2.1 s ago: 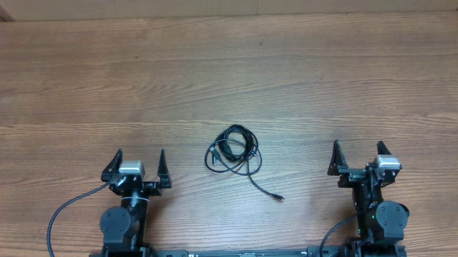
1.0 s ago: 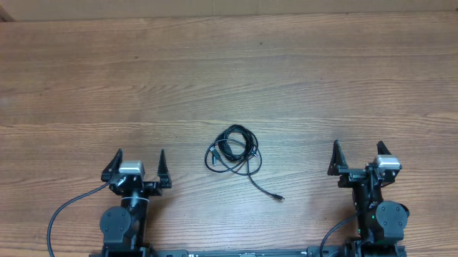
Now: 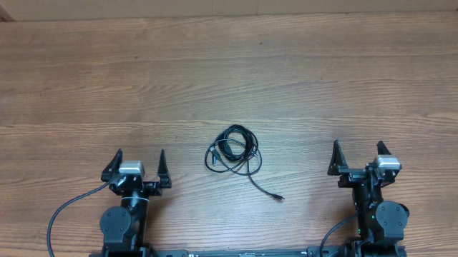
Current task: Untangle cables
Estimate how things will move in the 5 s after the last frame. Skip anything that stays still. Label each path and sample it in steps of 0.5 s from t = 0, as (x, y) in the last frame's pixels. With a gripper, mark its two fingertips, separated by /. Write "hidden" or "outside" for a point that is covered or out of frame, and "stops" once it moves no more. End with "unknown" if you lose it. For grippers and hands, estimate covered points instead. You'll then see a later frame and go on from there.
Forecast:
tangled black cable bundle: (236, 149) (236, 149) (236, 149) (236, 149) (236, 149) (236, 149) (238, 149) (240, 148) (240, 140) (233, 125) (224, 125)
robot's left gripper: (123, 150)/(162, 151) (123, 150)/(162, 151) (129, 149)/(168, 154) (135, 138)/(175, 148) (166, 111)/(202, 125) (207, 109)/(234, 124) (217, 119)/(230, 127) (226, 128)/(234, 132) (226, 132)/(227, 132) (219, 93)/(220, 93) (194, 133)/(197, 132)

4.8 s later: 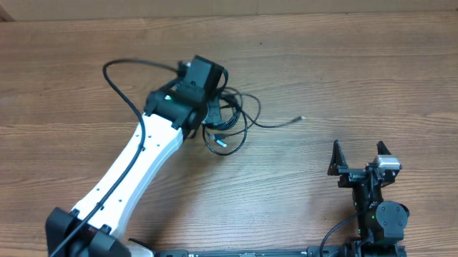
tangled black cable bundle: (228, 117) (220, 133) (216, 140) (215, 141) (214, 141) (213, 139) (211, 130) (213, 130) (226, 130) (245, 129) (265, 128)
robot's left gripper: (200, 109)/(201, 109) (195, 141)/(199, 138) (193, 143)/(202, 138) (184, 149)/(188, 145) (190, 147)/(190, 146) (188, 146)/(188, 146) (183, 130)/(183, 130) (185, 133)/(185, 133) (199, 132)/(200, 131) (207, 133)/(207, 133) (236, 131)/(236, 131)
robot's right gripper: (338, 142)/(378, 142) (338, 142)/(378, 142) (338, 142)/(378, 142) (338, 142)/(378, 142) (338, 142)/(378, 142) (338, 142)/(378, 142) (338, 142)/(378, 142) (338, 142)/(378, 142) (314, 152)/(327, 150) (298, 172)/(301, 168) (295, 171)/(297, 170)

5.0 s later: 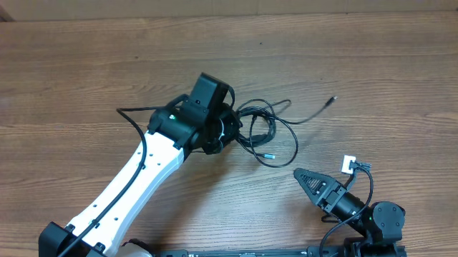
tangled black cable bundle: (265, 128) (270, 128) (275, 128) (261, 120) (236, 107) (233, 124) (217, 116) (204, 119) (247, 121) (281, 125) (263, 118)
robot's left gripper: (236, 131)/(236, 131) (244, 134)/(244, 134) (244, 134)/(245, 134) (248, 128)/(248, 128) (216, 108)/(216, 108) (207, 119)/(208, 119) (201, 113)/(201, 113) (178, 118)/(179, 118) (229, 127)/(230, 126) (254, 137)/(254, 137) (241, 108)/(241, 108)
robot's right gripper: (295, 171)/(297, 170) (297, 162)/(299, 164) (299, 161)/(299, 163) (297, 163)/(297, 163) (302, 162)/(302, 162) (298, 167)/(299, 169) (295, 166)/(299, 172) (292, 165)/(299, 175) (282, 169)/(288, 183) (294, 158)/(292, 179) (297, 163)/(298, 174)

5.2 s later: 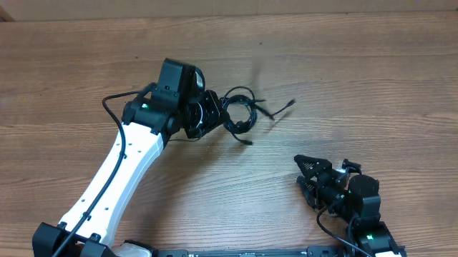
tangled black cable bundle: (245, 113) (260, 128) (260, 136) (271, 140) (280, 143) (287, 147) (292, 147) (290, 146) (284, 149) (281, 135) (261, 130)
robot's left gripper: (227, 117)/(227, 116) (240, 130)/(240, 130) (239, 136)/(239, 136) (248, 133)/(248, 133) (264, 144)/(264, 144) (279, 147)/(279, 147) (283, 149)/(283, 149) (268, 125)/(269, 125) (223, 123)/(228, 116) (192, 106)/(198, 101) (187, 111)/(200, 101)
robot's right gripper: (295, 159)/(298, 178) (283, 165)/(286, 179) (281, 168)/(285, 178) (286, 161)/(288, 172) (292, 155)/(293, 167) (293, 156)/(294, 165) (295, 159)/(295, 159) (294, 158)/(294, 158) (291, 162)/(291, 162) (296, 146)/(296, 146) (266, 137)/(266, 137)

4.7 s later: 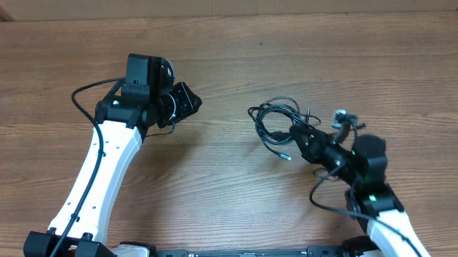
tangled black cable bundle: (278, 124) (250, 135) (249, 138) (250, 138) (252, 138) (251, 133) stops
robot's left gripper: (191, 106)/(199, 101) (188, 123)/(203, 110) (206, 142)/(226, 125) (223, 151)/(232, 138) (232, 150)/(233, 149) (231, 137)/(232, 136) (232, 127)/(232, 127) (229, 125)/(229, 125) (227, 133)/(237, 129) (229, 130)/(229, 130) (226, 132)/(226, 132)
robot's right gripper: (292, 128)/(292, 128) (259, 140)/(260, 140) (256, 144)/(256, 144) (256, 144)/(257, 144) (257, 143)/(258, 143) (255, 143)/(257, 143) (254, 143)/(256, 144) (252, 145)/(256, 145) (250, 144)/(259, 145) stops

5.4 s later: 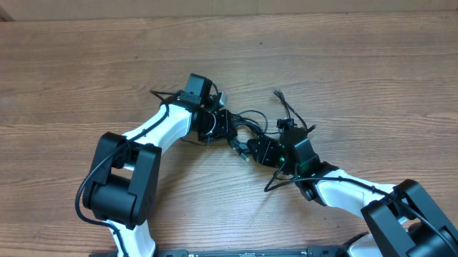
robot's left gripper: (237, 134)/(237, 134) (235, 138)/(236, 138) (229, 141)/(229, 141) (224, 132)/(224, 131) (225, 129)/(226, 129) (225, 131)/(226, 131) (206, 139)/(227, 131) (215, 142)/(225, 137) (211, 143)/(228, 134) (206, 141)/(226, 132) (218, 128)/(231, 121)
robot's right gripper: (251, 143)/(261, 145) (252, 144)/(252, 144) (242, 150)/(242, 150) (247, 145)/(247, 145) (250, 141)/(250, 141) (248, 140)/(248, 140) (250, 142)/(250, 142) (250, 141)/(251, 141) (240, 143)/(264, 147) (241, 145)/(262, 158) (256, 163)/(280, 178)

